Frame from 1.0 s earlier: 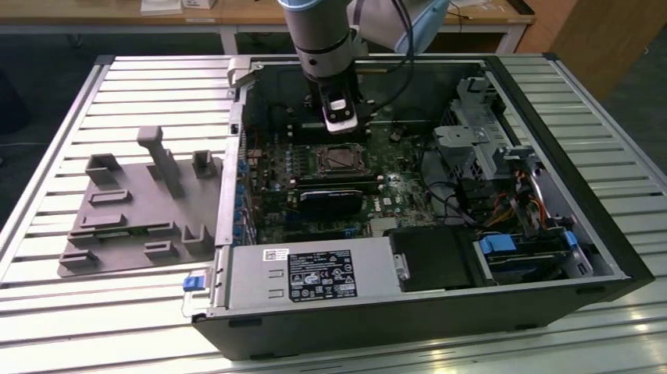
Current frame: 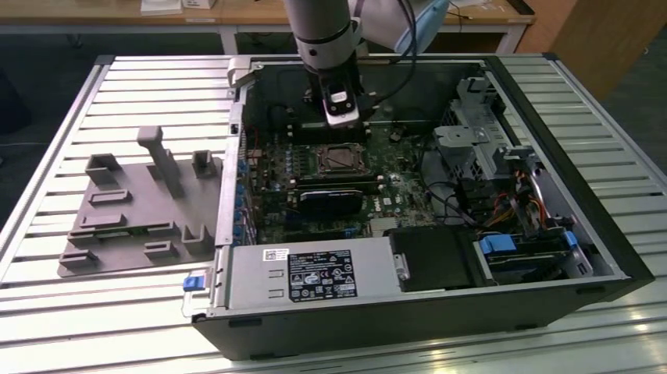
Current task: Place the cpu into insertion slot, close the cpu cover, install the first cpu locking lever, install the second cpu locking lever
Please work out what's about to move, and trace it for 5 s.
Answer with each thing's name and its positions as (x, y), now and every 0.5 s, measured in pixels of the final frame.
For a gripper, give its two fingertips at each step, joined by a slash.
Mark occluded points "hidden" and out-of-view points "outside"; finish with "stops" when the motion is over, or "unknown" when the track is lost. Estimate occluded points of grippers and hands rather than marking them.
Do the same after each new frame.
gripper: (347, 137)/(347, 137) (348, 140)/(348, 140) (348, 143)/(348, 143) (348, 143)/(348, 143) (345, 145)/(345, 145) (342, 146)/(342, 146) (341, 149)/(341, 149) (341, 153)/(341, 153) stops

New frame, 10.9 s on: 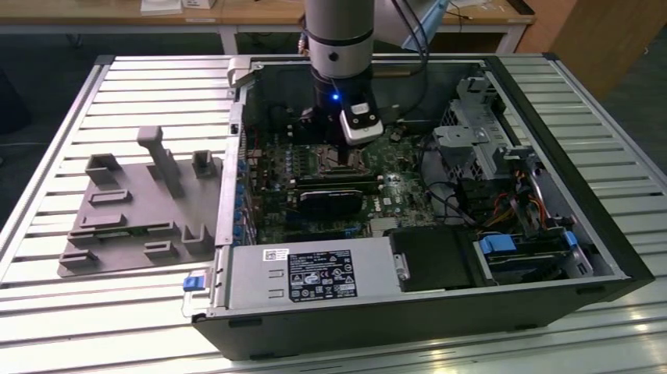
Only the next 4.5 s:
gripper: (344, 166)/(344, 166) (344, 166)/(343, 166) (342, 170)/(342, 170) (339, 172)/(339, 172) (334, 172)/(334, 172) (332, 172)/(332, 172) stops

